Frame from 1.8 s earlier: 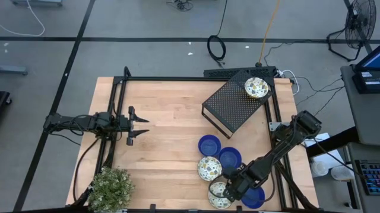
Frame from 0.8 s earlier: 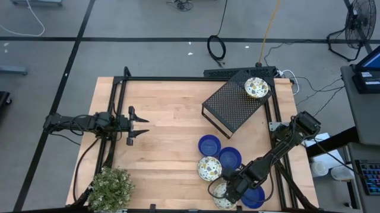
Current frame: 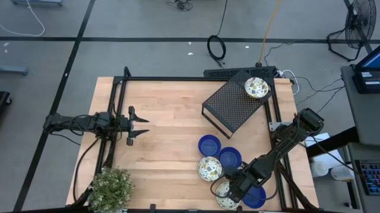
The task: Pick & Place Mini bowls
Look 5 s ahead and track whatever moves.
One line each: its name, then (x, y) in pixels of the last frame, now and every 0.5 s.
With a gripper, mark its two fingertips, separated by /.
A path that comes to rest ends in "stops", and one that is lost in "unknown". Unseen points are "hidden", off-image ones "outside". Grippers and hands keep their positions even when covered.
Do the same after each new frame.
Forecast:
terrazzo-patterned bowl with yellow outside: (228, 196) (229, 196) (230, 192) (233, 193) (232, 189) (221, 183) (217, 167) (223, 117) (236, 70) (243, 68) (251, 65)
right gripper: (229, 183)/(230, 186) (230, 183)/(231, 186) (231, 179)/(232, 182) (233, 179)/(234, 182) (227, 176)/(229, 178) (216, 169)/(217, 171) (214, 152)/(215, 154) (230, 105)/(230, 108) (245, 69)/(244, 71) (251, 66)/(251, 68) (258, 63)/(257, 65)

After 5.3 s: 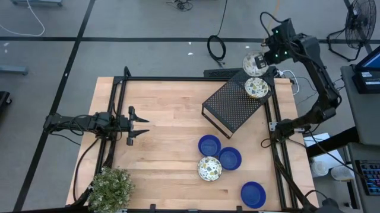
terrazzo-patterned bowl with yellow outside: (255, 64) (256, 73) (256, 81) (256, 87) (256, 88) (257, 88) hidden hidden hidden hidden (258, 88)
right gripper: (262, 62)/(261, 63) (262, 70)/(261, 71) (262, 76)/(261, 78) (261, 81)/(260, 83) (263, 79)/(258, 85) (261, 76)/(254, 84) (248, 78)/(244, 87) (233, 82)/(232, 90) (231, 103)/(233, 110) (233, 128)/(238, 135) (235, 149)/(241, 155)

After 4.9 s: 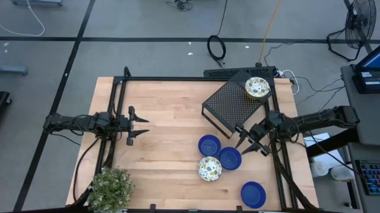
right gripper: (235, 149)/(241, 154) (235, 150)/(241, 156) (236, 151)/(241, 157) (236, 153)/(242, 159) (232, 148)/(238, 155) (229, 144)/(234, 151) (227, 141)/(232, 149) (227, 141)/(232, 149) (220, 147)/(223, 154) (214, 151)/(217, 159) (211, 154)/(214, 162)

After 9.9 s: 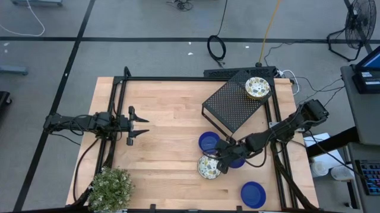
right gripper: (211, 153)/(214, 160) (209, 153)/(212, 161) (207, 153)/(209, 161) (207, 154)/(208, 162) (207, 154)/(208, 163) (207, 154)/(207, 164) (208, 154)/(207, 164) (210, 153)/(209, 163) stops

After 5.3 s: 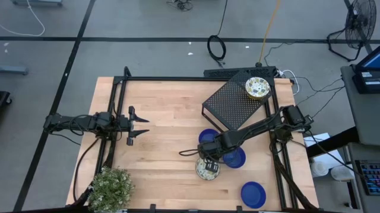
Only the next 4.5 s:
terrazzo-patterned bowl with yellow outside: (208, 168) (207, 170) (209, 159) (216, 130) (235, 92) (249, 80) (256, 85) stops
right gripper: (210, 157)/(210, 160) (210, 159)/(210, 162) (213, 146)/(213, 149) (223, 121)/(223, 123) (244, 87)/(244, 89) (258, 76)/(257, 78) (264, 80)/(263, 83) (265, 80)/(264, 83) (267, 80)/(265, 83) (266, 78)/(262, 86)

